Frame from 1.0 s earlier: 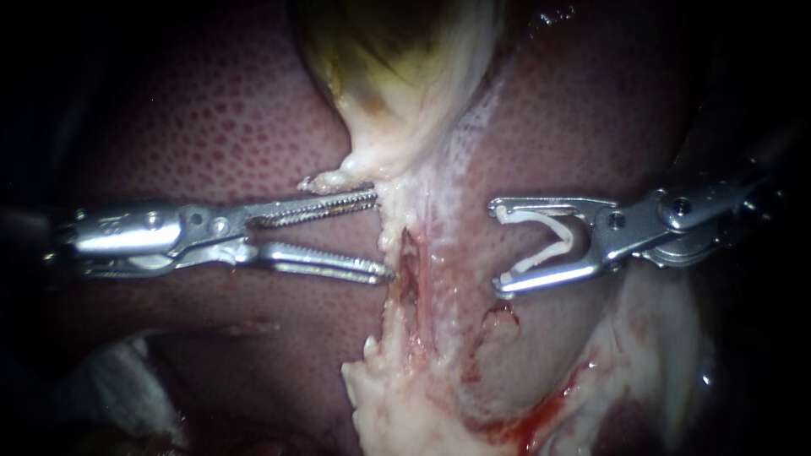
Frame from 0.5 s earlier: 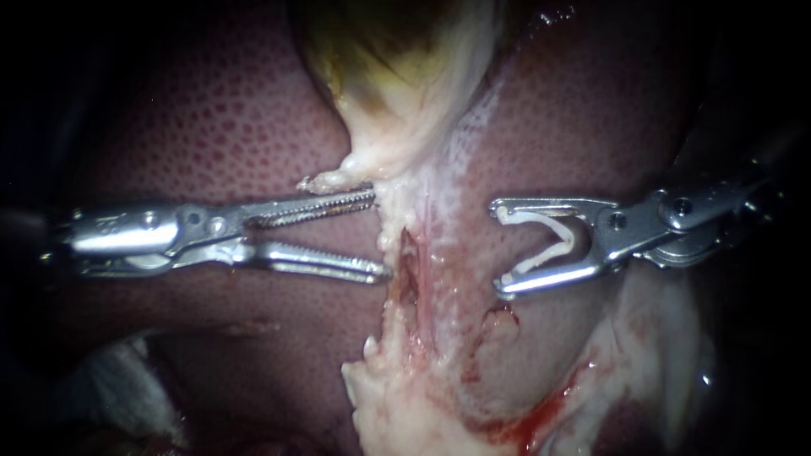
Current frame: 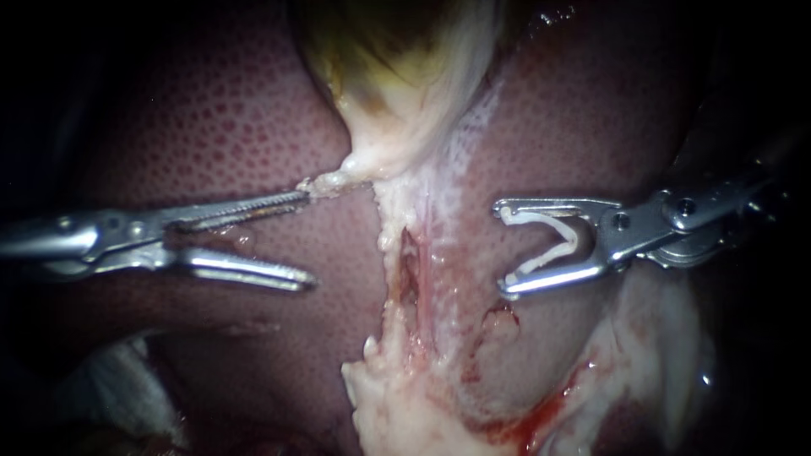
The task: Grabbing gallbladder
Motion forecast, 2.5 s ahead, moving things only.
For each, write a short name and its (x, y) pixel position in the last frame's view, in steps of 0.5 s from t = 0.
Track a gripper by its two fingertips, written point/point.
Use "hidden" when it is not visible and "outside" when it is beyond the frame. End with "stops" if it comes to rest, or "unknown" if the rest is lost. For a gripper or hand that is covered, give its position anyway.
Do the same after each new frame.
yellow-green gallbladder: (393, 73) (393, 73) (393, 73) (393, 73) (392, 71) (375, 68)
left gripper: (308, 198)/(314, 281) (293, 141)/(303, 225) (354, 158)/(366, 231) (351, 168)/(354, 184) (323, 151)/(323, 166) (272, 122)/(274, 138)

